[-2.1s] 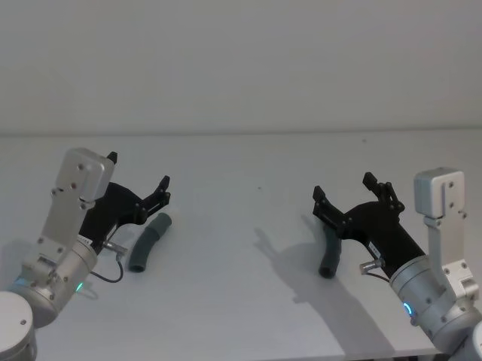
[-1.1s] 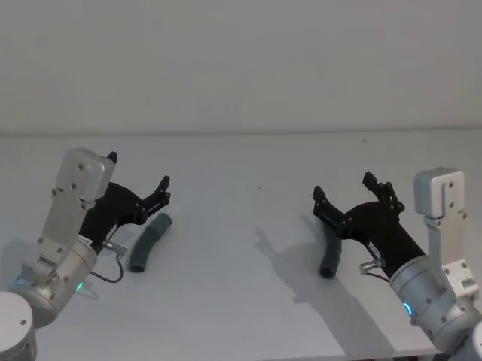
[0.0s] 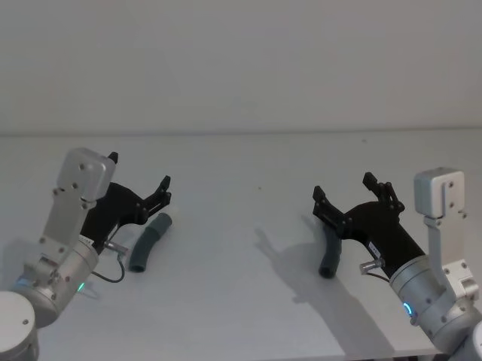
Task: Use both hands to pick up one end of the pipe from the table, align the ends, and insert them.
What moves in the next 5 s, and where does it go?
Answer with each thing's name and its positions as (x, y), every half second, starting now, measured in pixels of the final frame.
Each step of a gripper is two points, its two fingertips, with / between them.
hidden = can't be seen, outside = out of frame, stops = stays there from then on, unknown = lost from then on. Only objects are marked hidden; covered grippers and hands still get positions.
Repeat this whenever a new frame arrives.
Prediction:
gray hose with white connector: (153, 238) (153, 238) (153, 238) (153, 238) (153, 238) (153, 238) (153, 238) (153, 238) (154, 237) (158, 236) (167, 228)
robot's left gripper: (117, 155)/(167, 179) (120, 168)/(169, 189) (113, 182)/(162, 200) (113, 191)/(160, 209) (121, 202)/(166, 222) (126, 214)/(170, 233) (134, 219)/(177, 238) (141, 222)/(181, 239) (150, 227)/(171, 236) (154, 228)/(169, 235) (166, 218)/(179, 226)

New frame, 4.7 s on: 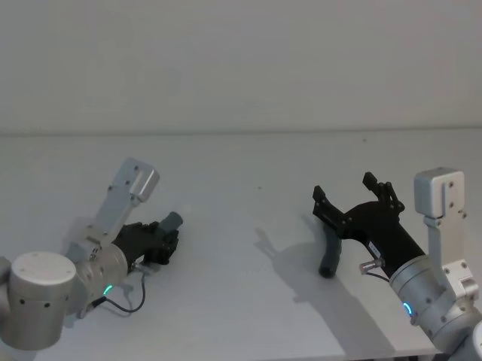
gray hose with white connector: (160, 235) (172, 224) (179, 233) (187, 242) (190, 253) (171, 256) (156, 258) (155, 256) stops
robot's left gripper: (158, 226)/(172, 233) (172, 214)/(185, 223) (189, 213)/(200, 225) (202, 226)/(209, 239) (202, 244)/(205, 260) (182, 254)/(181, 270) (168, 250)/(167, 266) (166, 247)/(166, 263) stops
robot's right gripper: (317, 189)/(366, 174) (317, 189)/(366, 174) (317, 189)/(366, 174) (317, 189)/(366, 174) (317, 189)/(366, 174) (317, 189)/(366, 174) (317, 189)/(366, 174) (317, 189)/(366, 174) (316, 194)/(365, 179) (311, 217)/(359, 203) (307, 226)/(354, 212)

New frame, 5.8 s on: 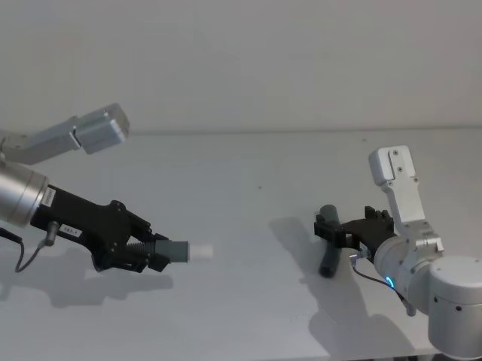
gray hose with open socket: (331, 241) (331, 241) (331, 241) (331, 242) (332, 242) (329, 235) (321, 218) (310, 204) (297, 201) (290, 211) (286, 227)
robot's right gripper: (319, 218)/(366, 208) (313, 229)/(358, 219) (308, 232)/(353, 220) (312, 236)/(348, 226) (323, 235)/(338, 231) (321, 230)/(332, 227) (310, 211)/(320, 206) (296, 199)/(305, 191) (284, 198)/(291, 188) (276, 209)/(281, 197) (276, 230)/(278, 216)

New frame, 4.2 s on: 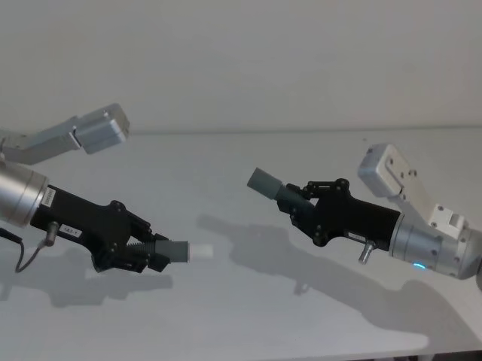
gray hose with open socket: (292, 201) (288, 217) (288, 237) (300, 267) (307, 277) (300, 268) (288, 260) (280, 256) (279, 253) (274, 250) (268, 247)
robot's right gripper: (280, 201)/(286, 190) (275, 216)/(279, 203) (279, 239)/(279, 224) (293, 276)/(289, 259) (302, 289)/(297, 273) (295, 275)/(290, 259) (279, 266)/(276, 251) (273, 263)/(271, 248) (272, 259)/(270, 245) (266, 255)/(265, 241) (261, 253)/(260, 238)

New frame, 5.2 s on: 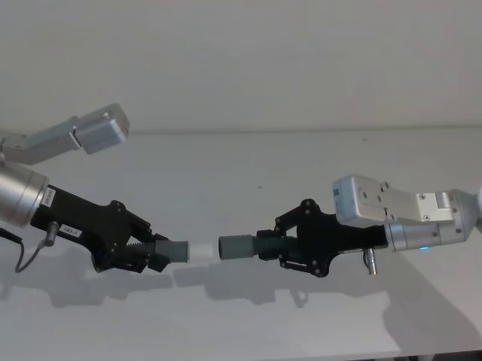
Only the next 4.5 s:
gray hose with open socket: (266, 246) (262, 251) (259, 252) (260, 248) (262, 246) (263, 246) (264, 247) (259, 247) (255, 250) (252, 252)
robot's right gripper: (260, 253)/(258, 238) (256, 259)/(254, 244) (251, 259)/(249, 244) (252, 255)/(250, 240) (255, 252)/(254, 237) (259, 254)/(257, 239) (257, 253)/(255, 239) (252, 254)/(250, 240) (248, 257)/(246, 242) (241, 262)/(239, 247)

